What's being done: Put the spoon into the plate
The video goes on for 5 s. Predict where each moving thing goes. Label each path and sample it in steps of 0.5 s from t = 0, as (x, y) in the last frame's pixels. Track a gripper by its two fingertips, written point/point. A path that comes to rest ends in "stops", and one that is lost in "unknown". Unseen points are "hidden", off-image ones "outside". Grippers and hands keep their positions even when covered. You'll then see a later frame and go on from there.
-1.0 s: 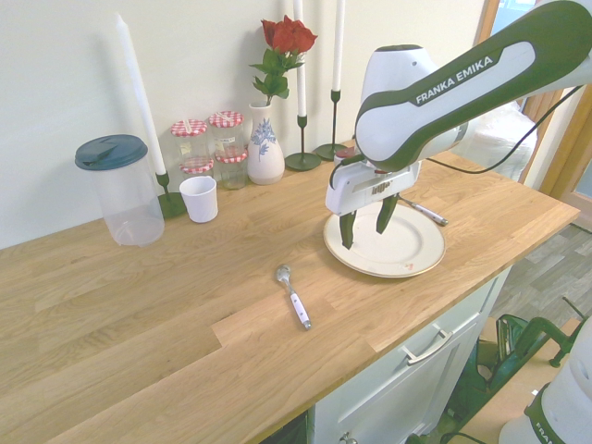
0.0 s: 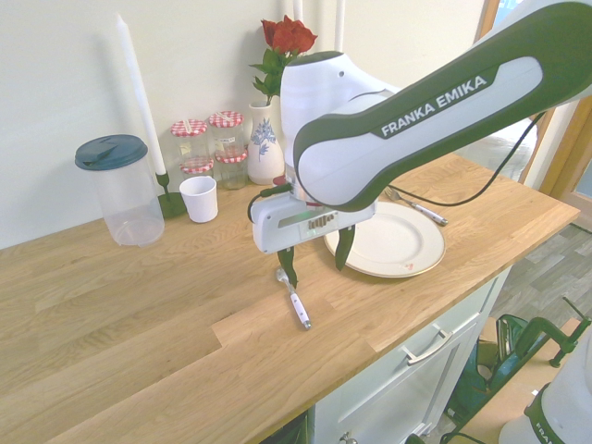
white-handled spoon: (293, 296) (293, 296) (293, 296) (293, 296) (294, 297) (293, 296) (290, 269) (336, 195) (386, 201) (402, 211) (401, 220)
robot gripper: (295, 288)/(339, 270) (294, 311)/(338, 293) (290, 318)/(333, 301) (291, 319)/(325, 307) (295, 316)/(316, 308) (298, 312)/(307, 309) (296, 286)/(305, 282) (345, 209)/(352, 206) (395, 215)/(402, 211) (412, 225)/(419, 221) (411, 233)/(418, 229)

